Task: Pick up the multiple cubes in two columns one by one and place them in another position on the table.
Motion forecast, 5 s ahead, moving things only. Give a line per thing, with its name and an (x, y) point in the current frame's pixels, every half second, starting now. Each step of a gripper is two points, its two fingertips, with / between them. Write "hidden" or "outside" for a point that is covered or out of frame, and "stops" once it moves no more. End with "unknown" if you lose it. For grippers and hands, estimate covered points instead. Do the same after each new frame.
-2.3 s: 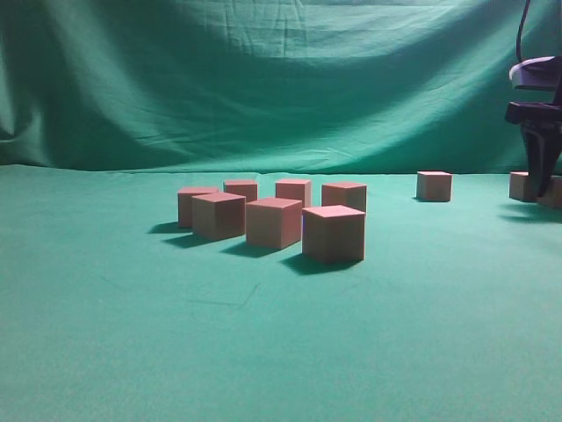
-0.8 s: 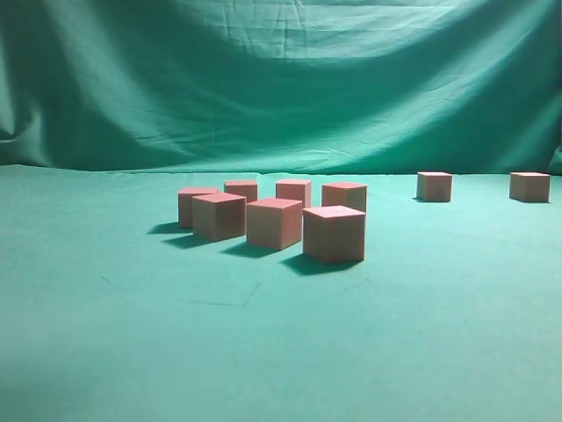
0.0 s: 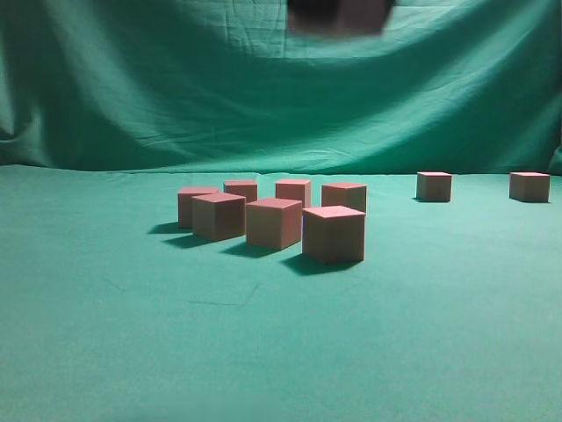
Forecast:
pink cube: (339, 5) (335, 86) (330, 167) (326, 248) (331, 249) (336, 246) (340, 243) (340, 250) (337, 253) stops
black robot gripper: (309, 19)/(373, 19) (306, 104)/(365, 97) (302, 189)/(358, 175) (299, 274)/(350, 253) (305, 275)/(355, 253) (311, 273)/(361, 249) (317, 271)/(365, 246) (319, 279)/(367, 253) (316, 286)/(370, 257) (309, 273)/(372, 244) (289, 194)/(370, 170)

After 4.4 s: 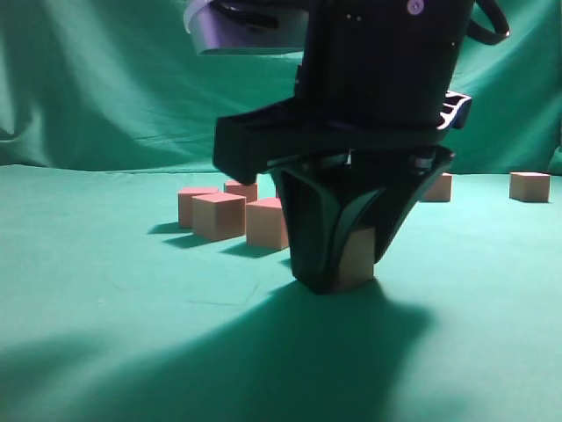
pink cube: (434, 186) (434, 186) (434, 186) (434, 186) (434, 186) (434, 186) (431, 186) (429, 133) hidden hidden hidden
black robot gripper: (313, 289)/(372, 258) (293, 210)/(371, 185) (272, 131)/(369, 111) (312, 126)/(400, 111) (371, 146)/(441, 135) (398, 172)/(460, 164) (403, 195)/(451, 190) (410, 143)/(443, 139) outside outside outside

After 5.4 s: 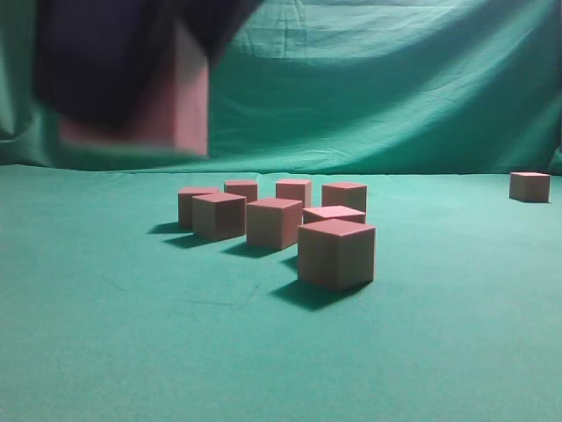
pink cube: (134, 88) (208, 175) (237, 206) (226, 261) (222, 262) (226, 268) stops
black robot gripper: (88, 119)/(171, 88) (179, 207)/(222, 185) (213, 236)/(250, 215) (196, 291)/(238, 264) (192, 293)/(235, 266) (168, 321)/(241, 261) (123, 90)/(200, 82) outside (467, 63)/(528, 47) (504, 152)/(560, 148) (493, 190)/(557, 186)

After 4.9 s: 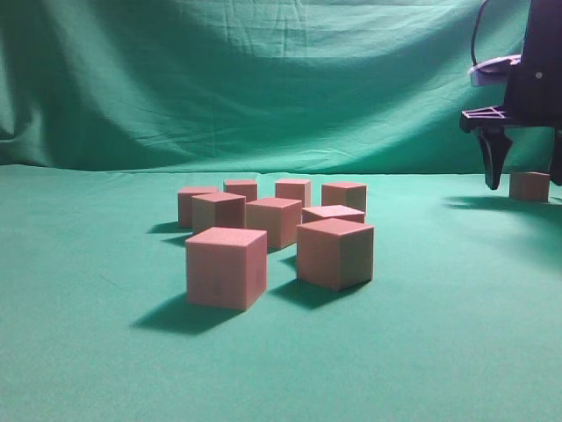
pink cube: (530, 186) (529, 186) (528, 174) (523, 40) hidden hidden (111, 97) (124, 170) (134, 232) (136, 252) (138, 252)
black robot gripper: (493, 189)/(558, 185) (495, 196)/(556, 191) (508, 185)/(546, 179) (499, 52)/(542, 42) outside outside (69, 121)/(146, 112) (84, 194)/(157, 178) (97, 256)/(165, 234) (94, 280)/(172, 252) (63, 265)/(187, 226)

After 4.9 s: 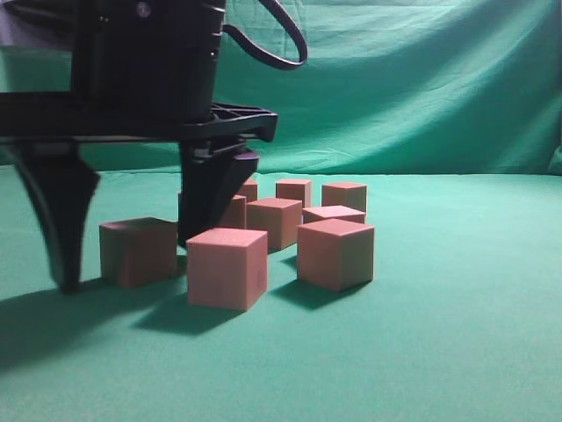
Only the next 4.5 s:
black robot gripper: (67, 291)/(192, 245) (46, 136)/(162, 128) outside outside outside outside outside outside outside outside

